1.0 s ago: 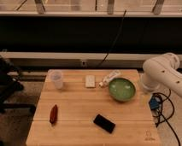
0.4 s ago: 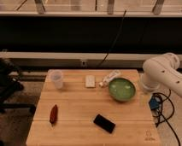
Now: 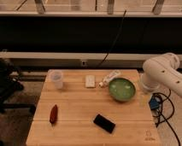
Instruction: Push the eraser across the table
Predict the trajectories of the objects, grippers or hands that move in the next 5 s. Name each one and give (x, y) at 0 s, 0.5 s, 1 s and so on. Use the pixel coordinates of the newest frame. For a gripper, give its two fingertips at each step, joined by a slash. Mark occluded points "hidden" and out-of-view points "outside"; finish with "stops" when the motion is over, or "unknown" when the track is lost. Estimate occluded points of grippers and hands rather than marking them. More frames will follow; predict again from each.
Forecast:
robot's right gripper: (142, 106)/(136, 85) (142, 106)/(136, 85) (141, 115)/(135, 93) (137, 123)/(131, 101) (135, 128)/(128, 106) (133, 130)/(126, 108) (132, 132)/(124, 110) (129, 130)/(125, 117) (126, 126)/(126, 124) (123, 127)/(122, 125) (116, 126)/(115, 124)

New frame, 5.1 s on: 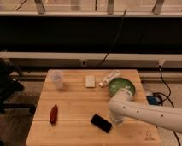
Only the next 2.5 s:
black eraser: (101, 123) (95, 122) (89, 121) (85, 120) (82, 117) (79, 118)
robot's right gripper: (113, 126)/(113, 124) (107, 126)/(107, 124) (102, 125)/(101, 123) (97, 124)/(96, 123) (91, 123)/(90, 122) (88, 122)/(87, 121)

